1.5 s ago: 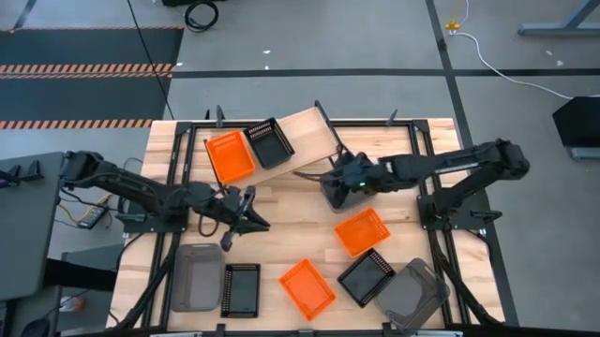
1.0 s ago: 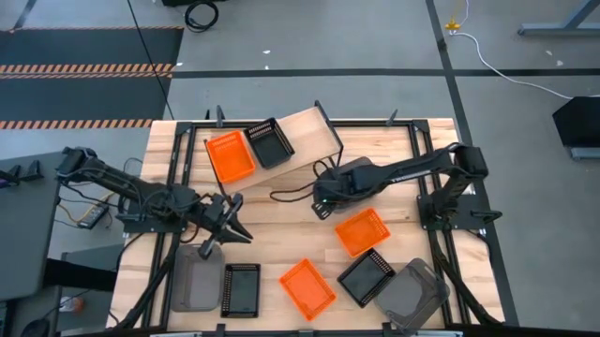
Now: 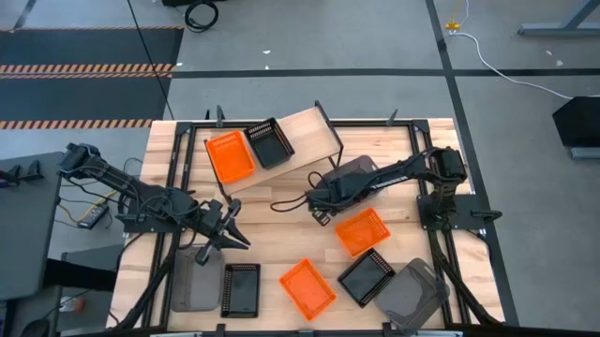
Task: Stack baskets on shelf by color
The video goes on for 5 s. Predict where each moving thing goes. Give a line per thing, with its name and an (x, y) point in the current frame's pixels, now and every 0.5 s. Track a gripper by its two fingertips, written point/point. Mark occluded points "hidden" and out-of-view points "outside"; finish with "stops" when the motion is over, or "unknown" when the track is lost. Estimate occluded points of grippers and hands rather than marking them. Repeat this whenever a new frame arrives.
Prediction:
gray plastic basket: (353, 183) (362, 176) (371, 168) (339, 147) (319, 126) (313, 120) (310, 124) stops
robot's right gripper: (332, 205)/(335, 202) (338, 217)/(338, 216) (356, 201)/(356, 201) (345, 180)/(345, 180) (339, 155)/(338, 154) (325, 151)/(324, 150) (323, 157)/(323, 156) (324, 156)/(323, 152) (327, 150)/(324, 143) stops

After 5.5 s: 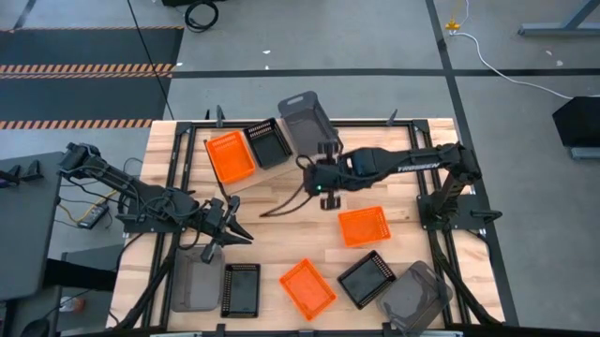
orange plastic basket: (364, 226) (364, 226) (364, 226) (364, 226) (356, 223) (342, 219) (329, 214) (328, 214) (327, 214) (314, 211) (299, 201)
robot's right gripper: (316, 179)/(316, 171) (333, 214)/(337, 209) (343, 235)/(349, 230) (340, 235)/(348, 230) (338, 230)/(345, 225) (310, 237)/(311, 234) (324, 235)/(325, 233) (335, 243)/(337, 234) (332, 242)/(335, 231) (324, 232)/(324, 232) (304, 220)/(304, 218)

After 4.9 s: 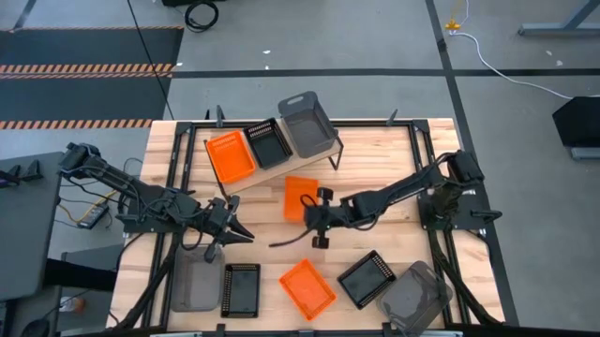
orange plastic basket: (301, 199) (292, 209) (285, 219) (285, 221) (285, 221) (284, 221) (284, 220) (283, 221) (278, 217) (263, 196) (243, 165)
robot's left gripper: (254, 238)/(253, 241) (256, 232)/(255, 236) (256, 232)/(255, 236) (253, 241)/(252, 245) (270, 241)/(268, 251) (275, 243)/(274, 255) (277, 237)/(276, 249) (277, 240)/(277, 241) (278, 246)/(278, 246) (264, 214)/(264, 215) (245, 182)/(245, 183)
robot's right gripper: (305, 220)/(305, 219) (299, 230)/(299, 229) (295, 238)/(295, 233) (303, 224)/(305, 212) (306, 212)/(310, 201) (316, 188)/(321, 177) (307, 198)/(312, 186) (306, 190)/(312, 178) (310, 189)/(315, 177) (315, 193)/(319, 180) (315, 194)/(320, 180)

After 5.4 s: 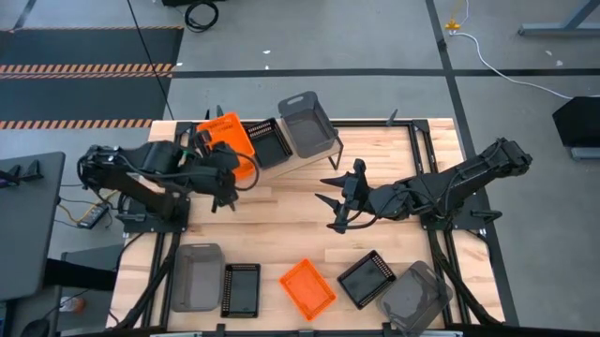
orange plastic basket: (226, 140) (221, 141) (224, 146) (226, 150) (230, 157) stops
robot's left gripper: (233, 162)/(233, 163) (227, 164)/(227, 164) (230, 169)/(231, 170) (232, 172)/(232, 173) (233, 170)/(235, 175) (233, 170)/(235, 175) (236, 168)/(238, 173) (241, 194)/(242, 199) (242, 264)/(242, 269) (237, 312)/(236, 317) (231, 324)/(231, 330)

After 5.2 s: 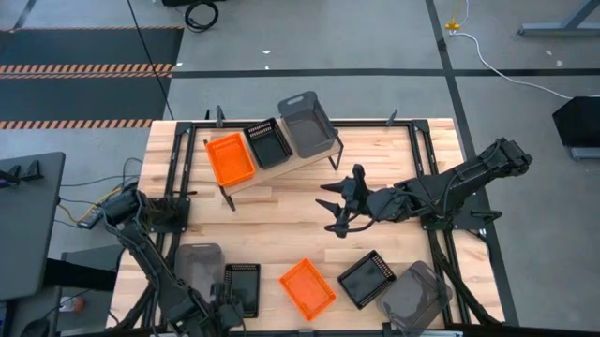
black plastic basket: (241, 290) (246, 281) (252, 272) (259, 240) (267, 191) (264, 147) (262, 135) (262, 133) (264, 140) stops
robot's left gripper: (233, 319)/(232, 327) (233, 308)/(232, 323) (243, 301)/(243, 302) (255, 268)/(255, 269) (267, 219)/(267, 219) (263, 172)/(263, 173) (262, 157)/(262, 157) (263, 155)/(264, 156) (263, 154)/(265, 158) (263, 154)/(265, 160) (266, 166)/(268, 172)
robot's right gripper: (316, 200)/(320, 188) (316, 205)/(320, 192) (316, 205)/(320, 192) (317, 206)/(321, 194) (318, 211)/(321, 198) stops

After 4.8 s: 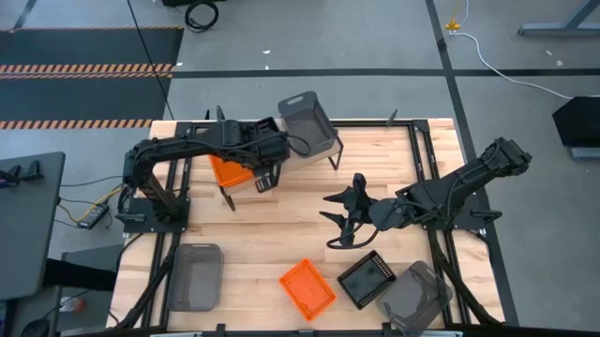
black plastic basket: (367, 280) (367, 280) (367, 280) (367, 280) (367, 280) (367, 280) (367, 280) (367, 280) (367, 278) (370, 273) (372, 253)
robot's left gripper: (265, 160)/(267, 165) (264, 173)/(266, 178) (263, 204)/(263, 209) (260, 239)/(260, 243) (276, 255)/(276, 259) (289, 266)/(288, 270) (297, 274)/(296, 276) (288, 297)/(288, 298) (281, 305)/(280, 306) (277, 311)/(276, 312) (287, 297)/(286, 299)
robot's right gripper: (320, 212)/(323, 200) (320, 213)/(324, 200) (321, 214)/(324, 201) (318, 241)/(318, 228) (337, 272)/(338, 262) (352, 282)/(355, 274) (347, 310)/(351, 301) (346, 306)/(352, 298) (346, 298)/(351, 289) (345, 288)/(349, 280) (362, 274)/(363, 274)

